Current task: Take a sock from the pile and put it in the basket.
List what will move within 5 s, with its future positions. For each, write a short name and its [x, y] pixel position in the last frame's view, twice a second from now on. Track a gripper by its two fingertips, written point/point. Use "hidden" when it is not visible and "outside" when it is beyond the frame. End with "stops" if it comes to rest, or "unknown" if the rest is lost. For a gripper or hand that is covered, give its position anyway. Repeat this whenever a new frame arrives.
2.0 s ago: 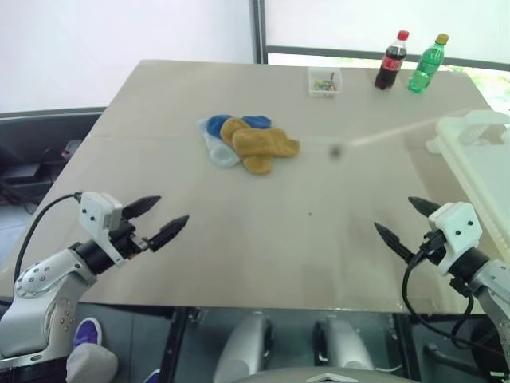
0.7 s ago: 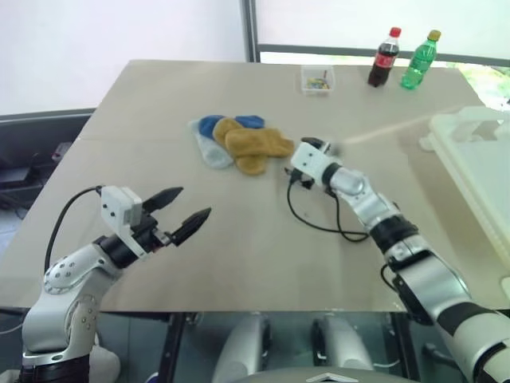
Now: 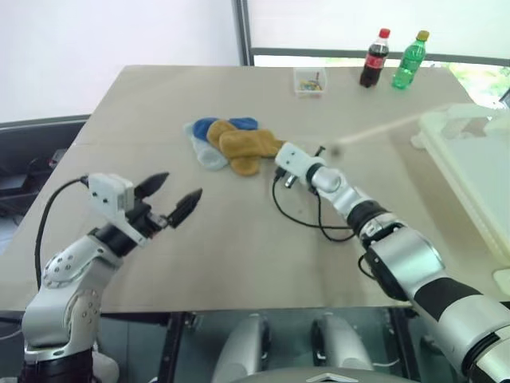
mustard yellow sock: [252, 144] [258, 144] [262, 141] [263, 141] [264, 141] [265, 141] [266, 140] [265, 140] [264, 140] stops
mustard yellow sock: [234, 148] [241, 146] [244, 144] [245, 144] [246, 144] [247, 144] [249, 143] [249, 143] [247, 143] [245, 143] [243, 144]
left gripper: [170, 173]/[202, 189] [215, 148]/[241, 169] [280, 149]/[291, 169] [279, 147]/[289, 165] [277, 145]/[288, 161] [277, 144]/[287, 156] [277, 144]/[288, 155] [275, 140]/[289, 159] [268, 139]/[285, 157] [260, 137]/[280, 155] [253, 138]/[272, 148]
right gripper: [276, 161]/[283, 147] [316, 191]/[343, 163] [334, 212]/[368, 183] [337, 211]/[371, 182] [340, 211]/[374, 180] [342, 210]/[377, 180] [339, 211]/[374, 180] stops

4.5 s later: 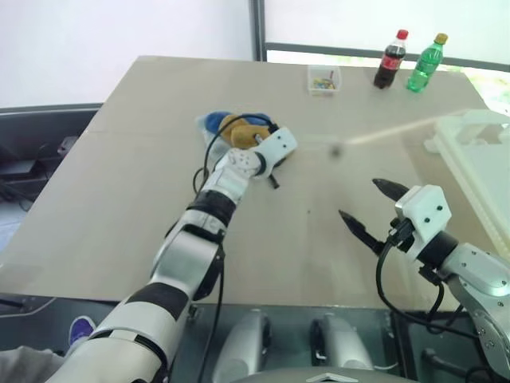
mustard yellow sock: [262, 140] [261, 141] [259, 141] [262, 140] [266, 140] [268, 140] [281, 171] [305, 226] [300, 242] stops
left gripper: [260, 137]/[280, 155] [253, 138]/[272, 148] [245, 138]/[263, 140] [237, 142]/[249, 142] [240, 143]/[247, 144] [240, 144]/[244, 145] [255, 178]/[258, 181] [270, 227]/[272, 231] [268, 237]/[270, 239] [255, 223]/[260, 226] [264, 226]/[269, 228]
right gripper: [338, 210]/[372, 180] [336, 211]/[370, 180] [335, 211]/[369, 180] [335, 213]/[367, 181] [334, 214]/[365, 183] [332, 216]/[363, 184] [331, 215]/[362, 182] [332, 224]/[362, 192] [332, 245]/[343, 231] [319, 251]/[321, 247] [321, 250]/[324, 247]

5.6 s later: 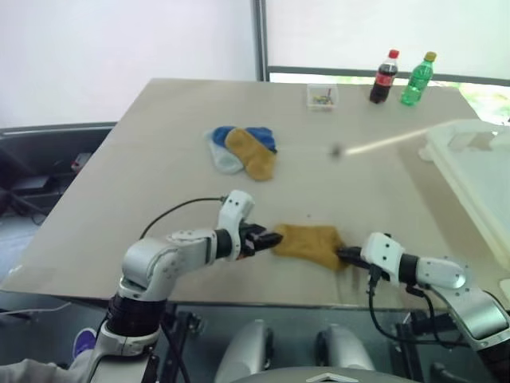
left gripper: [268, 229]/[283, 237] [266, 230]/[275, 235] [268, 231]/[274, 235] [272, 231]/[285, 238] [280, 234]/[283, 236] [277, 237]/[279, 239] [267, 222]/[286, 228] [242, 182]/[263, 183] [229, 166]/[250, 168] [255, 161]/[262, 162] [249, 174]/[253, 176]
right gripper: [335, 254]/[337, 251] [333, 250]/[335, 247] [332, 248]/[337, 240] [335, 248]/[345, 231] [339, 250]/[345, 244] [343, 250]/[348, 243] [338, 244]/[355, 214] [320, 195]/[346, 168] [295, 188]/[319, 160] [310, 215]/[333, 182] [315, 217]/[339, 184]

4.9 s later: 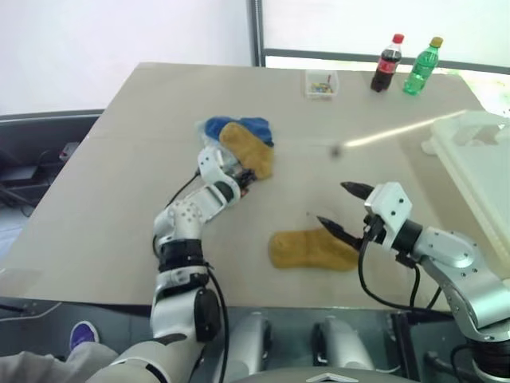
mustard yellow sock: [248, 150] [248, 165] [243, 200] [284, 191] [309, 194] [308, 195] [309, 195] [313, 191] [309, 196] [298, 206] [300, 205]
left gripper: [249, 171]/[254, 173] [246, 185]/[250, 188] [241, 214]/[245, 217] [294, 190]/[298, 192] [306, 194]/[313, 198] [268, 188]/[279, 194] [285, 172]/[289, 175] [290, 168]/[292, 171] [277, 181]/[280, 184] [265, 185]/[269, 188] [263, 189]/[268, 192]
right gripper: [316, 216]/[340, 184] [312, 222]/[333, 187] [320, 238]/[337, 201] [322, 240]/[340, 203] [328, 233]/[348, 203] [313, 208]/[332, 193] [315, 208]/[328, 201] [330, 204]/[333, 200] [328, 202]/[334, 194] [322, 212]/[326, 187] [318, 218]/[331, 204]

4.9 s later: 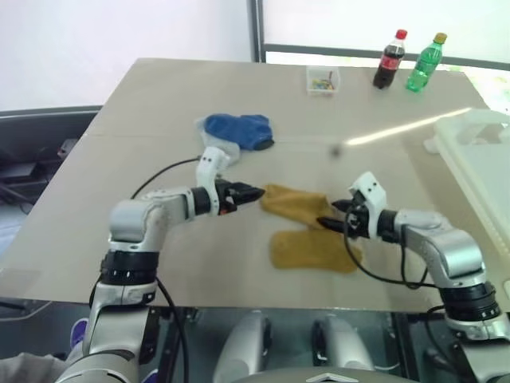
mustard yellow sock: [300, 205] [303, 206] [307, 214] [311, 230] [315, 240] [317, 244] [316, 252] stops
left gripper: [260, 189]/[265, 191] [275, 190]/[278, 193] [280, 199]/[283, 201] [281, 214]/[283, 216] [281, 224]/[283, 226] [284, 233]/[286, 236] [276, 231]/[299, 242] [285, 232]/[304, 244] [291, 235]/[301, 243] [286, 237]/[293, 243] [282, 240]/[286, 243]
right gripper: [316, 219]/[331, 203] [324, 212]/[330, 207] [331, 219]/[335, 216] [340, 234]/[344, 230] [346, 244]/[350, 240] [349, 247]/[354, 243] [343, 257]/[357, 235] [330, 251]/[337, 241] [325, 251]/[328, 248] [330, 254]/[332, 250] [335, 256]/[337, 253]

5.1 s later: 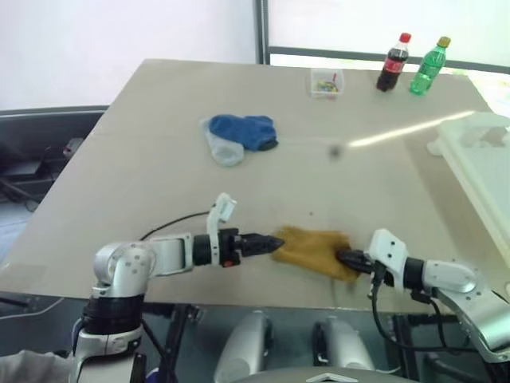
mustard yellow sock: [316, 254] [314, 254] [313, 254] [311, 254] [311, 254] [310, 254] [311, 255] [324, 253] [328, 253] [330, 254] [334, 256]
mustard yellow sock: [317, 252] [320, 251] [324, 250] [328, 250] [329, 251] [329, 251] [328, 251] [330, 251] [330, 251] [332, 253] [335, 254]
left gripper: [281, 240]/[284, 243] [294, 242]/[298, 245] [306, 242]/[309, 244] [317, 242]/[320, 245] [310, 233]/[314, 235] [304, 223]/[308, 225] [276, 251]/[280, 253] [296, 232]/[314, 244] [335, 240]/[339, 243] [345, 239]/[349, 241] [348, 241]/[351, 244]
right gripper: [335, 256]/[338, 253] [330, 254]/[332, 251] [325, 253]/[327, 250] [323, 253]/[325, 250] [323, 255]/[325, 251] [323, 256]/[325, 252] [322, 255]/[324, 251] [322, 255]/[324, 251] [322, 255]/[324, 251] [325, 255]/[327, 251] [336, 251]/[338, 247]

